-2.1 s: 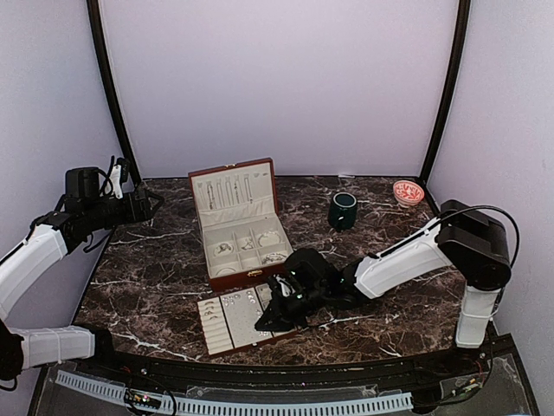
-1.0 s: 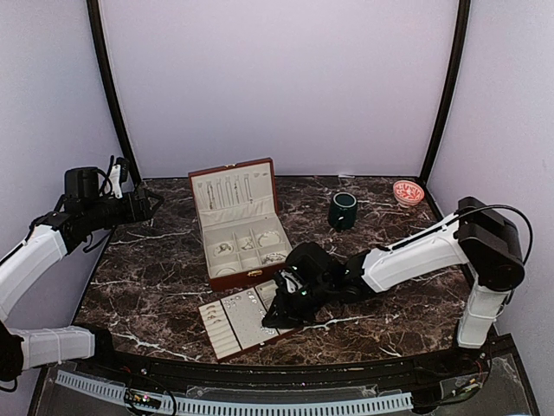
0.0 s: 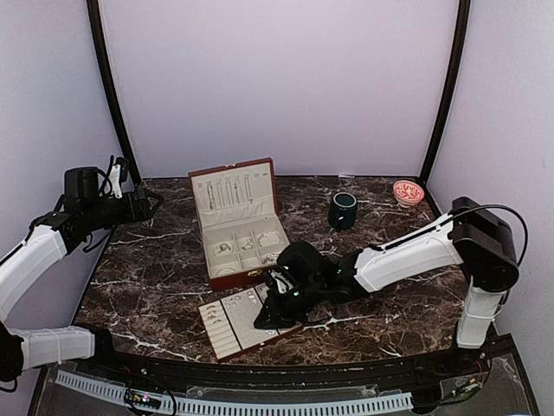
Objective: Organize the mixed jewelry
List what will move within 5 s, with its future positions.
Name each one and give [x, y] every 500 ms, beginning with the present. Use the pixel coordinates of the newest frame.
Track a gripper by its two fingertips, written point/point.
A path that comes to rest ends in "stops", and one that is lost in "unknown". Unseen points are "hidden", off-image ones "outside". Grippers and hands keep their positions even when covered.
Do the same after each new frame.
robot's left gripper: [140, 204]/[163, 199] [140, 204]/[163, 199] [140, 204]/[163, 199] [139, 203]/[162, 199] [140, 204]/[162, 199] [140, 204]/[162, 200] [140, 205]/[163, 201] [142, 205]/[164, 202] [214, 214]/[232, 231] [272, 249]/[284, 272] [280, 247]/[287, 262]
robot's right gripper: [256, 326]/[258, 327] [258, 329]/[261, 330] [260, 323]/[264, 324] [341, 268]/[348, 270] [390, 276]/[395, 277] [386, 274]/[392, 275] [386, 275]/[388, 276] [383, 273]/[383, 273] [330, 257]/[330, 257] [292, 249]/[292, 249] [288, 256]/[288, 256]

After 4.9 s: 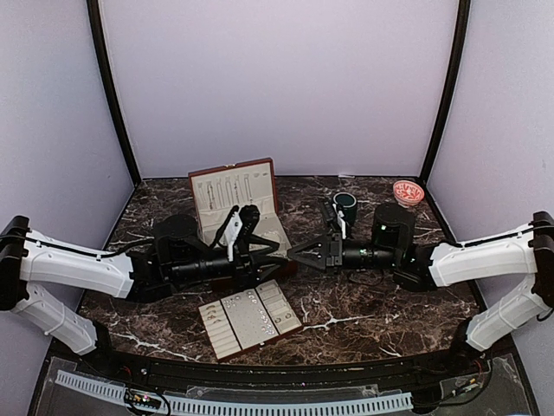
beige jewelry insert tray: [250, 320] [250, 320] [250, 320] [250, 320] [250, 320] [250, 320] [250, 320] [250, 320] [251, 320] [260, 318] [272, 273]
robot's left gripper: [278, 246]/[286, 262] [280, 249]/[288, 264] [282, 251]/[287, 262] [283, 255]/[286, 260] [269, 270]/[272, 274] [236, 273]/[244, 280] [204, 272]/[220, 273] [189, 274]/[208, 271] [187, 270]/[206, 266] [181, 243]/[201, 239] [178, 226]/[197, 220]
robot's right gripper: [288, 255]/[288, 255] [287, 258]/[287, 258] [286, 256]/[286, 256] [286, 256]/[286, 256] [287, 263]/[290, 266] [295, 273]/[302, 273] [295, 291]/[304, 289] [280, 299]/[289, 295] [285, 303]/[289, 302] [298, 301]/[299, 301] [313, 256]/[314, 255]

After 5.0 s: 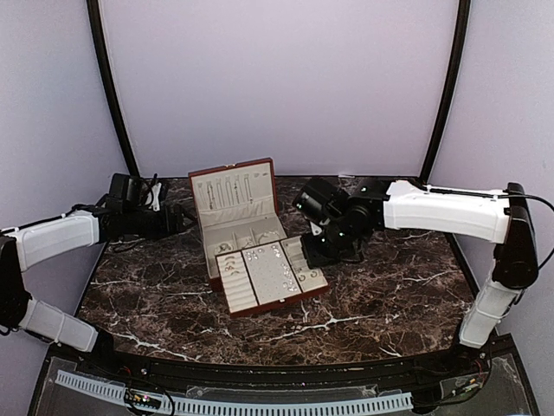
beige jewelry insert tray: [272, 276] [267, 246] [259, 242] [249, 244] [251, 250] [268, 272] [275, 290] [277, 295] stops
brown jewelry box: [242, 226] [242, 226] [242, 226] [242, 226] [245, 229] [263, 248] [270, 264] [272, 268] stops
robot's left gripper: [179, 229]/[197, 222] [178, 221]/[196, 215] [181, 233]/[198, 224] [194, 241]/[209, 232] [202, 246]/[217, 240] [225, 274]/[239, 272] [222, 285]/[237, 286] [212, 273]/[229, 274] [201, 257]/[218, 257] [197, 252]/[214, 251] [196, 249]/[213, 249]
robot's right gripper: [313, 261]/[314, 261] [301, 228]/[302, 227] [294, 228]/[295, 228] [283, 235]/[283, 235] [280, 241]/[281, 241] [309, 272]/[310, 272] [305, 287]/[321, 283] [333, 269]/[351, 266] [360, 264]/[375, 263] [365, 270]/[372, 269] [367, 270]/[367, 270]

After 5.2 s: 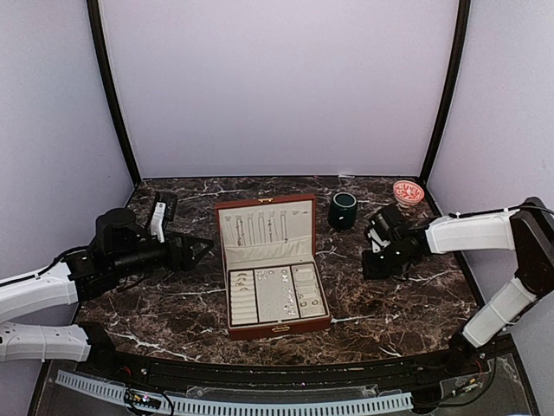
thin chain necklace: [362, 273] [362, 273] [362, 273] [362, 273] [362, 276] [358, 284] [348, 289] [340, 289] [335, 289] stops
robot's left gripper: [196, 239]/[213, 243] [225, 237]/[240, 248] [245, 240]/[259, 251] [241, 234]/[256, 244] [240, 234]/[255, 243] [244, 232]/[259, 243] [266, 242]/[280, 256] [309, 257]/[320, 271] [322, 262]/[330, 274] [327, 265]/[334, 277] [329, 265]/[335, 274]
robot's right gripper: [365, 274]/[365, 274] [351, 267]/[351, 267] [371, 279]/[378, 278] [366, 277]/[375, 275] [364, 277]/[367, 276] [360, 288]/[360, 288] [348, 286]/[348, 286] [339, 271]/[339, 271] stops

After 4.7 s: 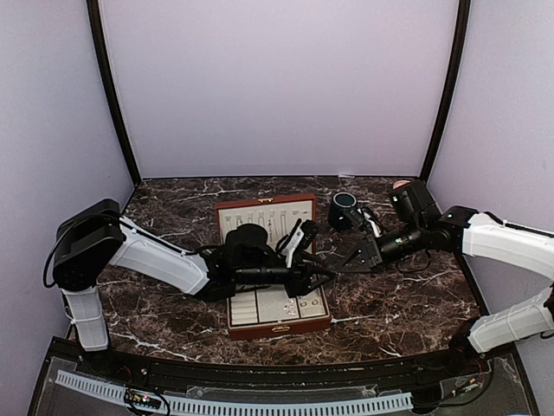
robot's left gripper: [327, 266]/[334, 276] [329, 266]/[335, 275] [331, 268]/[336, 276] [334, 268]/[338, 273] [338, 272]/[339, 273] [343, 273]/[343, 273] [333, 269]/[333, 270] [335, 263]/[339, 267] [336, 265]/[340, 270] stops
robot's right gripper: [338, 269]/[338, 269] [337, 268]/[337, 268] [337, 268]/[337, 268] [337, 268]/[337, 268] [340, 264]/[340, 264] [343, 260]/[343, 260] stops

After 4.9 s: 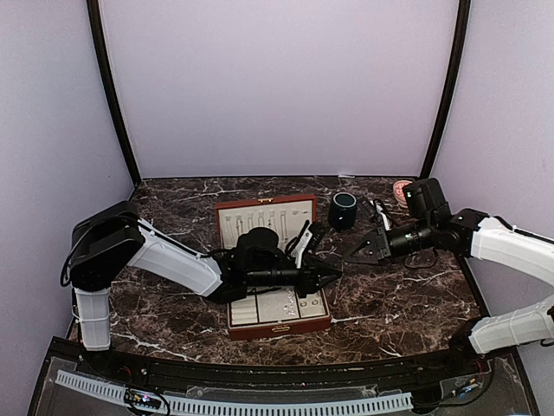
thin chain necklace: [339, 282] [341, 282] [341, 281] [343, 279] [340, 280] [331, 267] [325, 274] [324, 274] [322, 274] [325, 253] [318, 244]
robot's left gripper: [336, 269]/[340, 275] [339, 268]/[343, 272] [339, 265]/[342, 269] [342, 266]/[348, 275] [339, 265]/[340, 265] [330, 251]/[331, 251] [325, 259]/[325, 260] [325, 258]/[325, 258] [322, 258]/[323, 258] [324, 237]/[324, 237] [318, 219]/[318, 219]
robot's right gripper: [345, 258]/[345, 258] [345, 259]/[345, 259] [346, 260]/[346, 260] [346, 261]/[346, 261] [347, 260]/[347, 260] [338, 265]/[348, 261] [330, 262]/[338, 257] [324, 266]/[330, 262] [322, 264]/[325, 262] [328, 252]/[333, 250] [325, 237]/[331, 233]

